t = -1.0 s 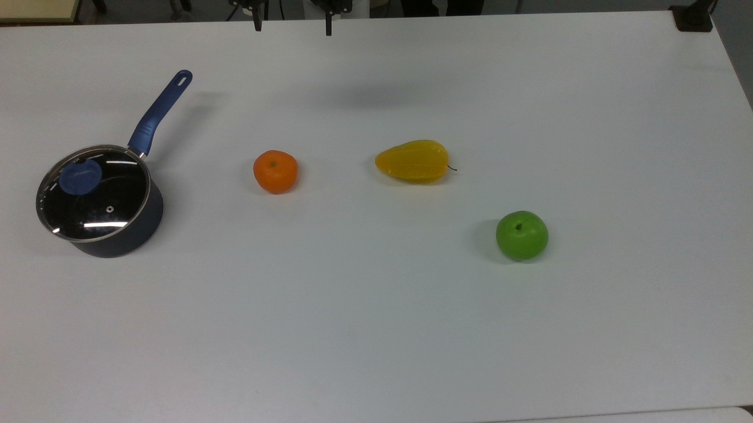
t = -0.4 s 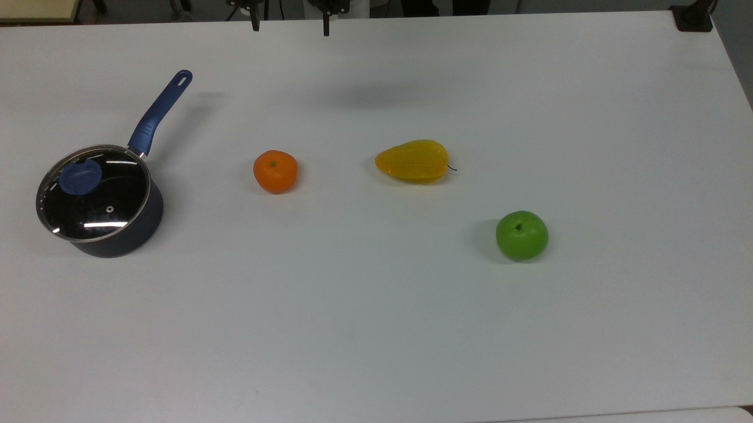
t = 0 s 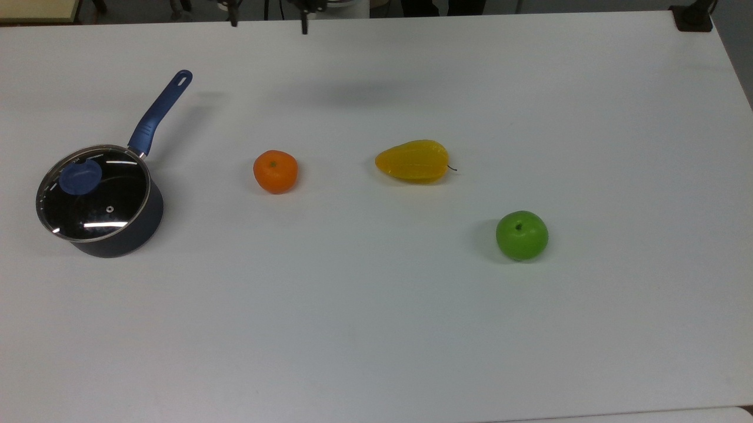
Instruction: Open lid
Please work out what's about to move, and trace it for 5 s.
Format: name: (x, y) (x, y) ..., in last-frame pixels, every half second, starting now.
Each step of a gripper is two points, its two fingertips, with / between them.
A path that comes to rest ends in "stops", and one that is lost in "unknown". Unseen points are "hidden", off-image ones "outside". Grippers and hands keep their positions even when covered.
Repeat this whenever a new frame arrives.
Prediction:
glass lid with blue knob: (93, 193) (93, 193) (93, 193) (93, 193) (93, 193) (93, 193) (93, 193) (93, 193) (95, 183) (172, 202) (286, 216)
gripper: (238, 23)/(302, 30) (129, 28)/(191, 45) (61, 81)/(116, 102) (46, 126)/(100, 143) (53, 161)/(106, 178) (54, 168)/(104, 185) (62, 175)/(102, 188) (63, 175)/(100, 187) (60, 161)/(99, 173) (138, 183)/(178, 193) (263, 202)/(302, 210)

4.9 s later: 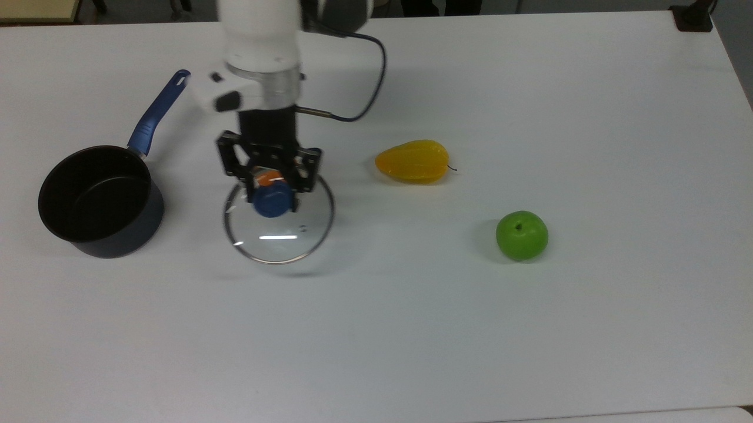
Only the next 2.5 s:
glass lid with blue knob: (279, 215) (341, 224) (349, 235) stops
gripper: (251, 200)/(291, 209) (323, 214)/(360, 221) (329, 225)/(367, 231) (321, 220)/(375, 228) (302, 157)/(360, 168) (284, 52)/(345, 57)

